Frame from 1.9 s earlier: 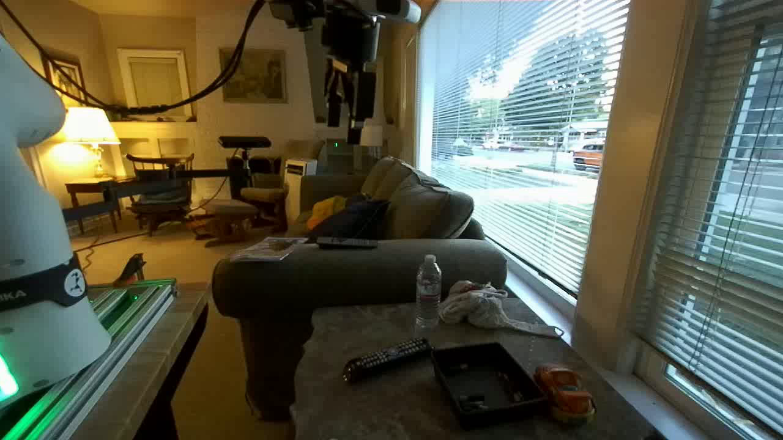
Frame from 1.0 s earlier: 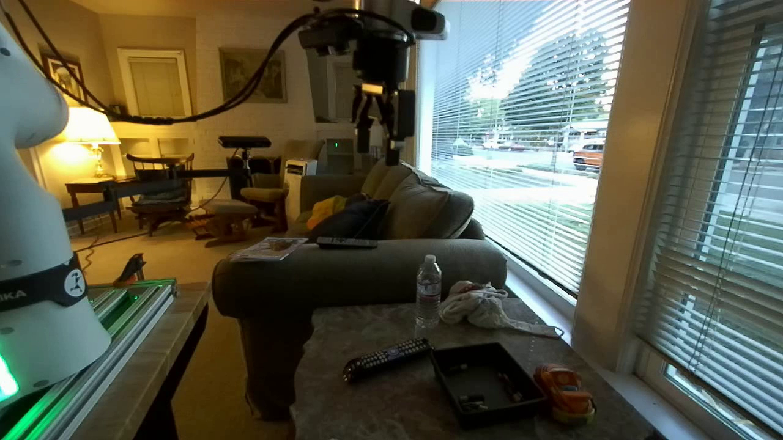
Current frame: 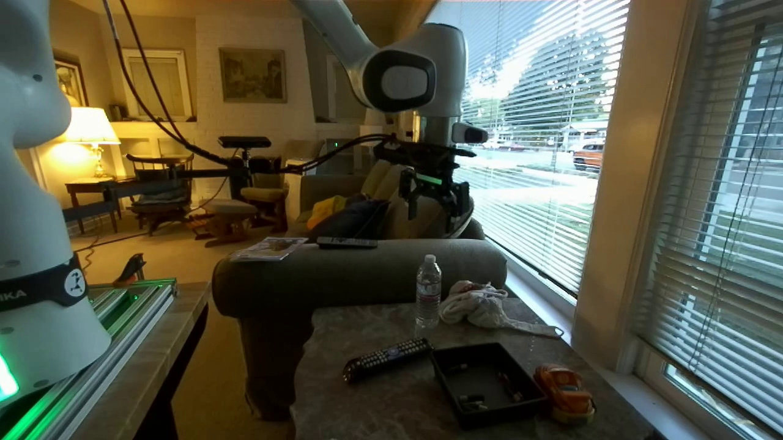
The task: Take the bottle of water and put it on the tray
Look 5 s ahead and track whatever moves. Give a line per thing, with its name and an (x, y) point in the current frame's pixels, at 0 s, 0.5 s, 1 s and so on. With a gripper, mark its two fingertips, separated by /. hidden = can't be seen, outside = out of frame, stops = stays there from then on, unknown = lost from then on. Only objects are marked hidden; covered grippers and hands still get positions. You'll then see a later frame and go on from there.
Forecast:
clear plastic water bottle: (428, 293) (428, 293) (428, 293) (428, 293) (428, 293) (428, 293) (428, 293) (428, 293) (428, 290) (431, 278) (445, 268)
gripper: (449, 232)/(415, 220) (450, 235)/(417, 223) (455, 237)/(422, 224) (463, 255)/(434, 241) (459, 256)/(433, 241) (453, 259)/(429, 242) (445, 267)/(422, 250) (436, 267)/(425, 258) (436, 265)/(428, 259) (436, 249)/(428, 243) (441, 227)/(432, 223)

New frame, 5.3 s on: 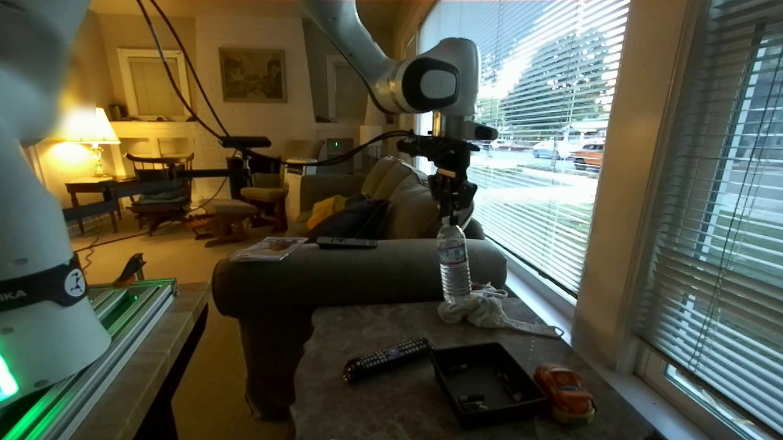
clear plastic water bottle: (454, 262) (454, 277) (452, 287) (459, 295) (474, 305) (484, 312) (483, 323) (483, 334) (484, 343) stops
gripper: (454, 225)/(446, 221) (455, 234)/(447, 230) (453, 244)/(446, 239) (456, 249)/(449, 243) (479, 259)/(472, 251) (489, 266)/(481, 258) (486, 282)/(479, 273) (487, 298)/(480, 288) (490, 307)/(482, 296) (496, 310)/(483, 292) (495, 300)/(474, 272)

